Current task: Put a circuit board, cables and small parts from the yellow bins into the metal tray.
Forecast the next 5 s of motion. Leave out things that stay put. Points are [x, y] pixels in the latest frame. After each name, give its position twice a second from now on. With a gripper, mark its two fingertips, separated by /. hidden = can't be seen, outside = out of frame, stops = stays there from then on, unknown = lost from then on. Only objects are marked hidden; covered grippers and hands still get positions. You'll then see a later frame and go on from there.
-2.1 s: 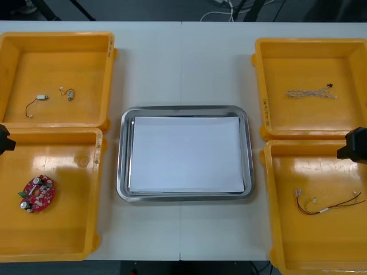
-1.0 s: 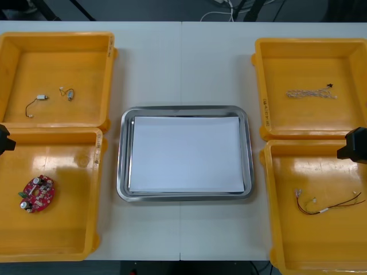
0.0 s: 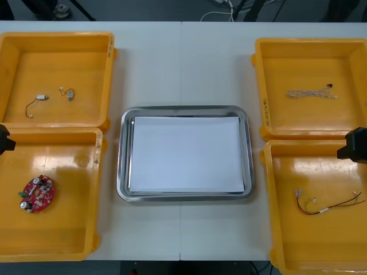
robot's left gripper: [14, 146]/outside [14, 146]/outside [14, 146]/outside [14, 146]/outside [14, 146]/outside [14, 146]/outside [14, 146]/outside [14, 146]/outside [18, 155]/outside [17, 155]/outside outside
robot's right gripper: [337, 156]/[359, 160] [337, 156]/[359, 160] [337, 156]/[359, 160] [337, 156]/[359, 160] [337, 156]/[359, 160] [337, 156]/[359, 160] [337, 156]/[359, 160] [338, 159]/[359, 163] [341, 159]/[364, 163] [347, 169]/outside [359, 190]/outside

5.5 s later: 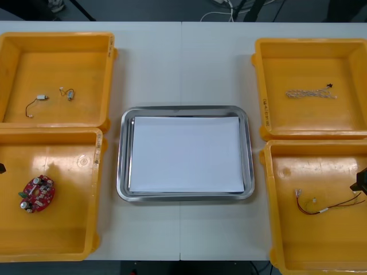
red round circuit board: [37, 194] [37, 194] [37, 194] [37, 194] [37, 194] [35, 199] [34, 202] [27, 206] [34, 193] [52, 168] [70, 143]
red, black and yellow wire harness: [328, 205] [328, 205] [328, 205] [328, 205] [328, 205] [328, 205] [328, 205] [326, 204] [327, 195] [330, 181] [334, 168]
robot's left gripper: [4, 170]/outside [13, 176]/outside [22, 182]/[4, 194] [29, 186]/[12, 198] [34, 188]/[17, 200] [27, 193]/[22, 197] [26, 194]/[23, 196] [21, 204]/[18, 206] [8, 186]/[5, 188] [13, 147]/[10, 149] [58, 119]/[55, 119]
robot's right gripper: [352, 189]/outside [344, 183]/[356, 203] [330, 187]/[340, 206] [317, 195]/[326, 214] [315, 201]/[324, 220] [314, 199]/[323, 218] [312, 200]/[321, 219] [314, 204]/[317, 213] [316, 208]/[316, 209] [328, 201]/[329, 201] [334, 168]/[335, 169]

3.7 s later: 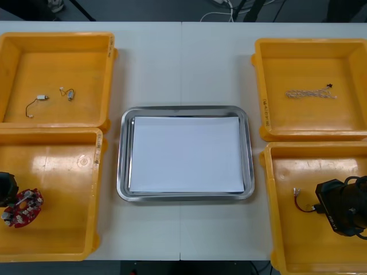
red round circuit board: [23, 209] [41, 183] [59, 158] [77, 132] [113, 143] [130, 154] [151, 162] [154, 167] [153, 172] [153, 178] [156, 178]
red, black and yellow wire harness: [325, 203] [328, 189] [332, 176] [335, 162] [348, 155] [360, 142] [354, 122] [322, 117] [307, 129] [293, 140] [291, 142]
robot's left gripper: [15, 200]/[12, 202] [6, 176]/[2, 177] [31, 132]/[28, 133] [75, 117]/[72, 117] [112, 124]/[108, 124] [126, 137]/[123, 136] [146, 143]/[143, 143] [149, 149]/[146, 149] [148, 159]/[145, 159] [148, 161]/[146, 161] [157, 160]/[139, 159]
robot's right gripper: [316, 208]/[316, 209] [318, 209]/[318, 210] [333, 187]/[333, 187] [336, 165]/[336, 166] [351, 159]/[351, 159] outside [361, 133]/[362, 133] [329, 128]/[329, 127] [311, 143]/[311, 143] [304, 144]/[304, 144] [304, 145]/[304, 144]

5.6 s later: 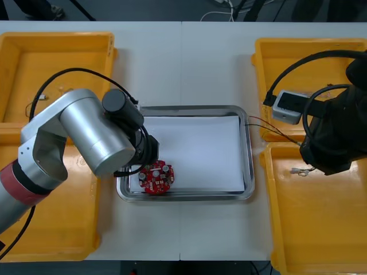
red, black and yellow wire harness: [290, 148] [267, 158] [242, 156] hidden hidden hidden hidden [205, 178] stops
robot's left gripper: [151, 153]/[133, 154] [122, 137]/[103, 139] [93, 115]/[73, 118] [67, 104]/[47, 105] [47, 108]/[30, 103] [44, 97]/[29, 88] [42, 92]/[29, 83] [41, 98]/[30, 87] [40, 102]/[28, 92] [45, 105]/[32, 95] [50, 103]/[37, 93]
robot's right gripper: [302, 150]/[302, 149] [280, 159]/[280, 159] [253, 156]/[253, 156] [240, 154]/[240, 153] [233, 154]/[233, 154] [228, 163]/[228, 162] [212, 168]/[212, 167] [210, 170]/[210, 170] [211, 179]/[210, 161] [220, 176]/[220, 157] [230, 159]/[231, 139]

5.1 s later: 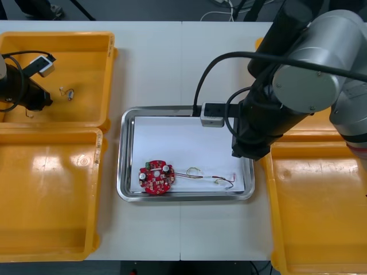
small silver motor with lead: [37, 103] [37, 103] [36, 106] [36, 108] [27, 100] [36, 97] [63, 105] [103, 116] [134, 126] [145, 133] [146, 138]
robot's left gripper: [50, 103]/[37, 93] [52, 101]/[40, 93] [48, 98]/[46, 96] [46, 102]/[43, 100] [34, 91]/[31, 89] [34, 87]/[31, 86] [68, 91]/[65, 90] [104, 106]/[101, 105] [133, 114]/[129, 114] [145, 124]/[141, 123] [147, 129]/[143, 129]
robot's right gripper: [235, 153]/[236, 134] [272, 123]/[280, 106] [315, 92]/[331, 84] [346, 75]/[366, 70] outside [353, 76]/outside [338, 76]/[360, 81] [326, 69]/[346, 76] [324, 66]/[343, 74] [322, 66]/[336, 77] [319, 73]/[330, 86]

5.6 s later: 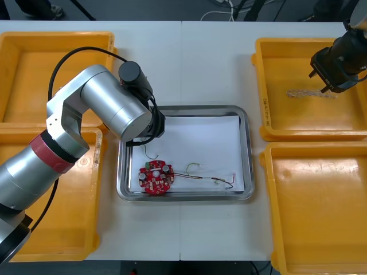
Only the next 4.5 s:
white twisted cable bundle: [312, 93] [312, 93] [312, 93] [312, 93] [311, 93] [311, 93] [312, 94] [313, 100] [312, 104] [313, 107]
robot's left gripper: [156, 128]/[139, 128] [153, 130]/[135, 130] [141, 113]/[121, 114] [109, 101]/[89, 98] [83, 93]/[64, 92] [77, 91]/[59, 89] [71, 89]/[54, 86] [69, 91]/[53, 88] [72, 94]/[56, 91] [81, 97]/[66, 95]
robot's right gripper: [311, 78]/[321, 91] [310, 81]/[319, 94] [309, 77]/[317, 91] [310, 86]/[318, 100] [305, 88]/[311, 102] [305, 88]/[311, 102] [304, 89]/[311, 104] [306, 101]/[316, 114] [311, 108]/[311, 108] [315, 103]/[315, 104]

